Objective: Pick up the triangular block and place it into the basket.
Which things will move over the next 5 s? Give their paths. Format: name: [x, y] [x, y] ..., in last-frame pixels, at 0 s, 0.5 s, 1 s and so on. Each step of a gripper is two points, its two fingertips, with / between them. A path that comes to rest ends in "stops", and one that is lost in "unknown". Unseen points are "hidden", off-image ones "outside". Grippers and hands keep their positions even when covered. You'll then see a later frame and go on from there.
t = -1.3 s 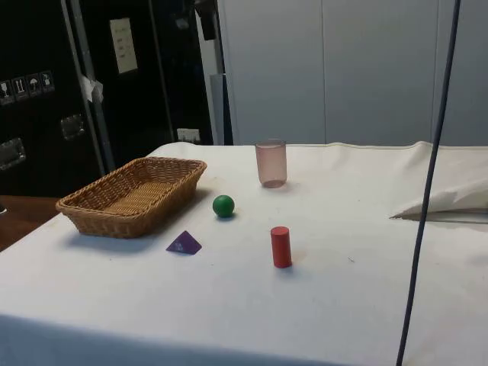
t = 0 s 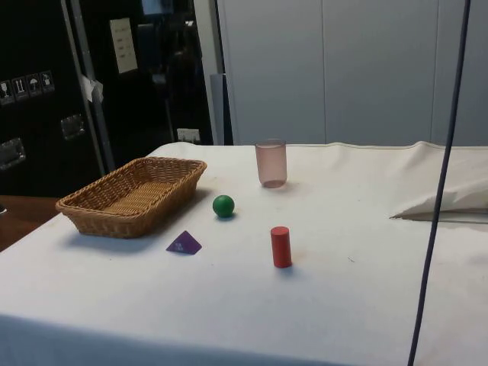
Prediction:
purple triangular block: [185, 243] [185, 243] [185, 243] [185, 243] [185, 243] [185, 243] [185, 243] [185, 243] [184, 244] [181, 244] [175, 217]
black two-finger gripper: [162, 95]/[188, 85] [159, 126]/[184, 112] [157, 157]/[181, 139] [156, 184]/[182, 164] [156, 210]/[184, 188] [165, 230]/[191, 207] [168, 239]/[191, 215] [170, 249]/[194, 223] [178, 247]/[190, 237] [178, 247]/[188, 239] [171, 219]/[181, 212]

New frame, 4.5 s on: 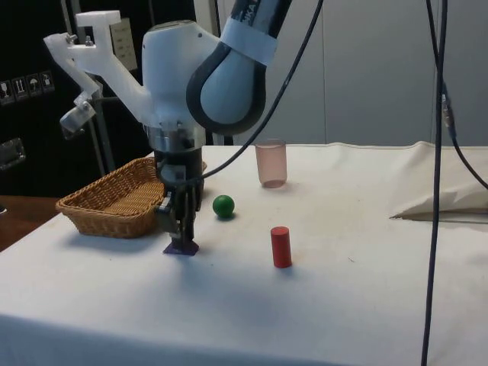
purple triangular block: [181, 244] [175, 217] [168, 189] [158, 164] [144, 146] [135, 146] [137, 158] [141, 178] [141, 190] [140, 195] [139, 201]
black two-finger gripper: [178, 247]/[188, 239] [171, 219]/[181, 212] [164, 192]/[174, 185] [154, 166]/[164, 160] [140, 148]/[150, 143] [131, 147]/[142, 142] [133, 159]/[143, 154] [136, 179]/[146, 173] [137, 192]/[149, 182] [134, 195]/[152, 179] [129, 189]/[154, 167]

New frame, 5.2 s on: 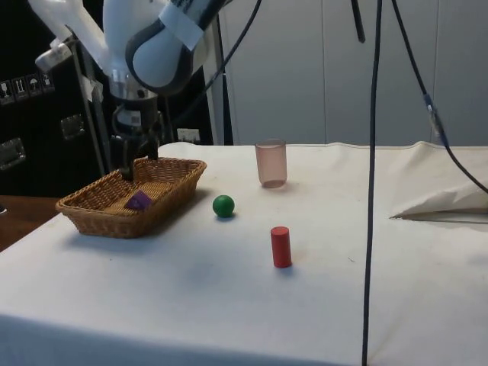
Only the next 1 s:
black two-finger gripper: [128, 181]/[153, 160] [133, 163]/[159, 144] [149, 158]/[172, 140]

